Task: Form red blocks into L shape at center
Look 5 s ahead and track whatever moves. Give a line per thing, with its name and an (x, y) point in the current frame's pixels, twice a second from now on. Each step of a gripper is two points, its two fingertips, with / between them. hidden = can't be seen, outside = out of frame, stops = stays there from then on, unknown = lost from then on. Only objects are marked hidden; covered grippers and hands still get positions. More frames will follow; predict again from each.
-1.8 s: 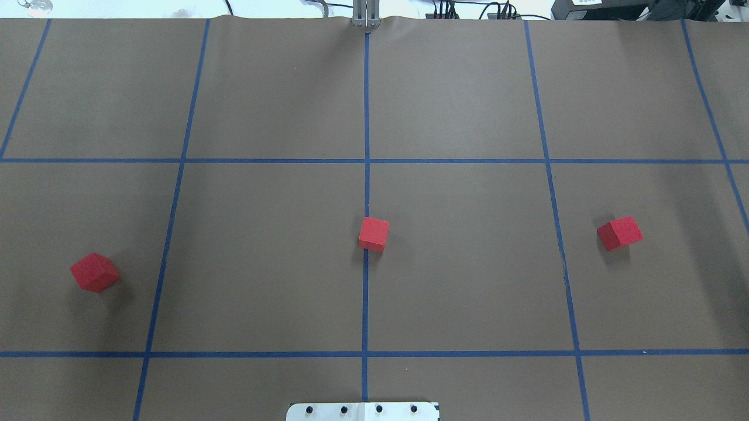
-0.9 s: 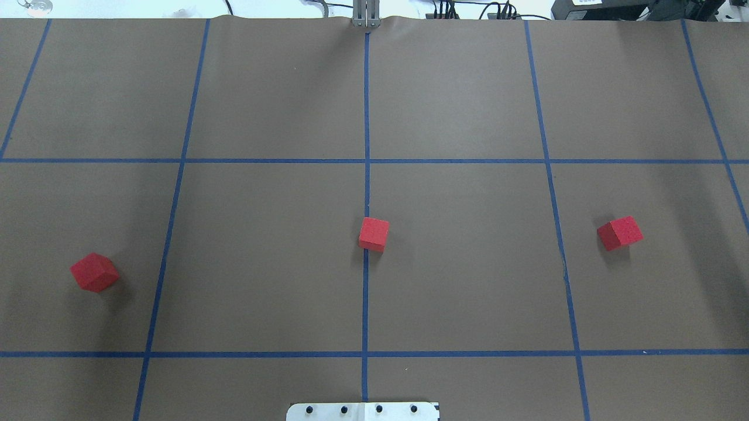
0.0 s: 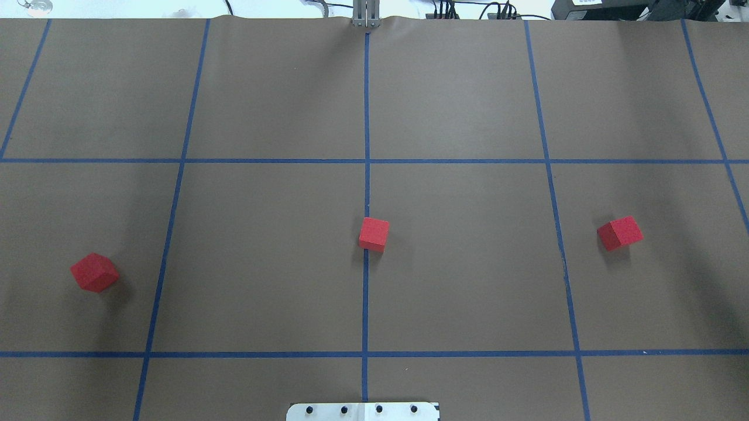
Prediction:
red block: (619, 233) (619, 233) (619, 233) (619, 233) (619, 233) (619, 233) (619, 232) (616, 228) (606, 219) (557, 221) (466, 242)
robot's right gripper: outside (699, 204)/(740, 195) (635, 225)/(673, 214) (617, 236)/(655, 221) (610, 236)/(648, 222) (606, 243)/(642, 230) (605, 243)/(637, 232) (606, 240)/(627, 232) (586, 222)/(608, 216) (520, 231)/(544, 230) (448, 246)/(475, 245)

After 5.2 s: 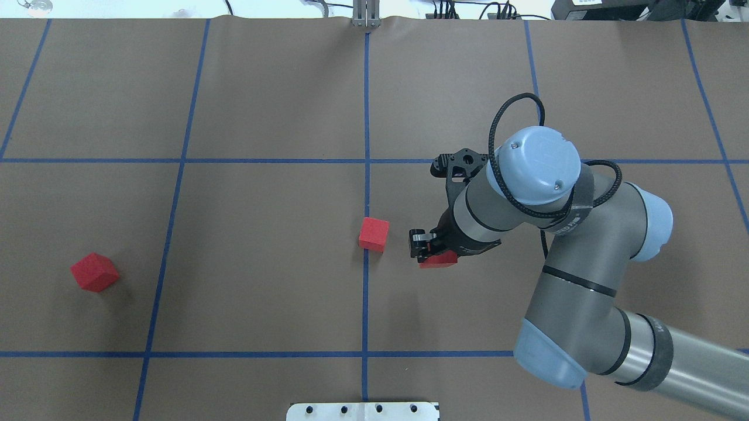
red block: (438, 253) (413, 264) (374, 274) (366, 270) (366, 263) (370, 255) (374, 254) stops
robot's right gripper: (423, 257)/(451, 256) (383, 281)/(411, 277) (357, 281)/(385, 279) (353, 277)/(380, 275) (354, 271)/(379, 270) (358, 262)/(384, 261) (362, 261)/(387, 260) stops

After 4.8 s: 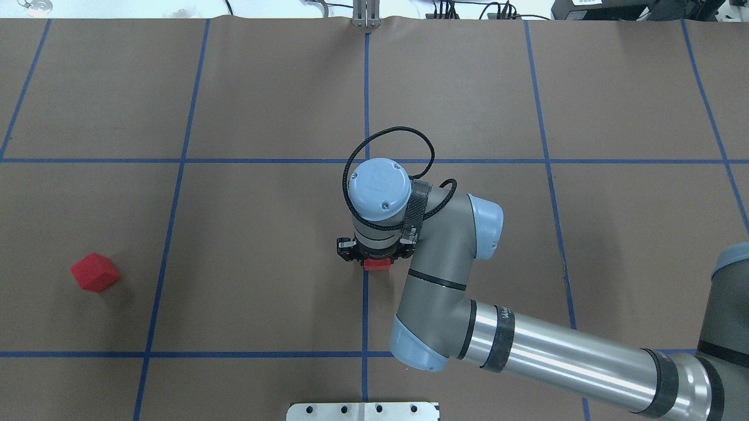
robot's left gripper: outside outside outside outside outside outside outside outside outside (7, 216)/(52, 190) (32, 267)/(76, 236)
robot's right gripper: (365, 262)/(390, 261) (366, 262)/(391, 261) (366, 262)/(391, 261) (366, 262)/(391, 261) (366, 263)/(391, 261) (365, 263)/(393, 261) (357, 263)/(398, 259) (354, 256)/(398, 253) (391, 232)/(439, 231) (468, 193)/(516, 194) (534, 164)/(582, 167)

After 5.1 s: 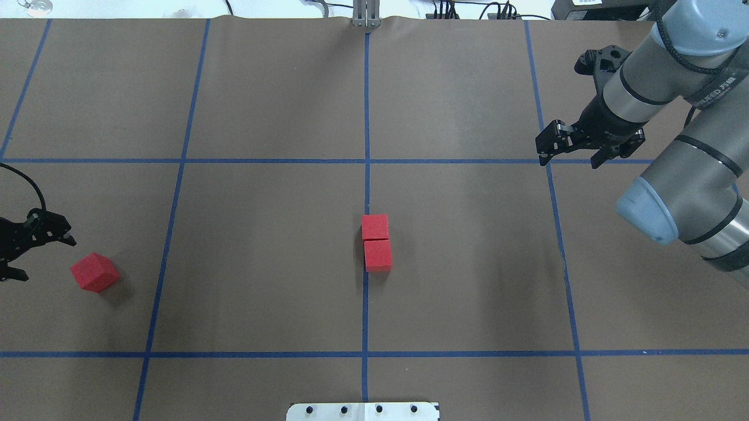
red block: (95, 272) (95, 272) (95, 272) (95, 272) (95, 273) (119, 268) (175, 252) (269, 225) (308, 213) (328, 207) (333, 206)
robot's left gripper: (29, 274)/(73, 243) (49, 275)/(92, 246) (67, 276)/(109, 248) (74, 284)/(116, 257) (76, 286)/(115, 261) (90, 283)/(115, 267) (175, 251)/(200, 240) (267, 223)/(294, 219) (297, 208)/(321, 216) (323, 195)/(341, 214) (326, 191)/(337, 214)
robot's right gripper: (542, 163)/(589, 165) (551, 164)/(599, 165) (553, 164)/(600, 165) (553, 164)/(600, 165) (553, 164)/(600, 164) (555, 162)/(602, 162) (564, 159)/(612, 161) (569, 162)/(617, 164) (572, 161)/(620, 163) (577, 161)/(626, 163) (579, 162)/(627, 164)

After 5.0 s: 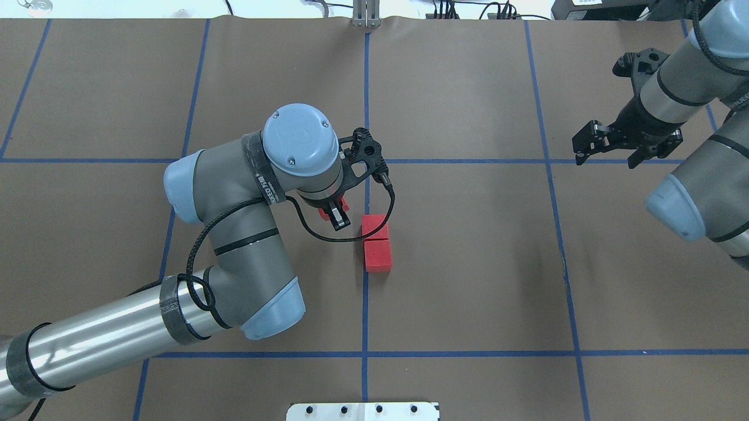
red block: (334, 206) (329, 200) (316, 196) (298, 216) (327, 216) (327, 214) (328, 220) (336, 224) (340, 225) (345, 226) (346, 228)
robot's left gripper: (325, 191)/(337, 214) (322, 185)/(335, 208) (291, 189)/(314, 203) (285, 216)/(313, 217) (316, 224)/(336, 206) (322, 225)/(331, 201) (326, 233)/(329, 209) (336, 237)/(339, 214) (344, 237)/(346, 213) stops

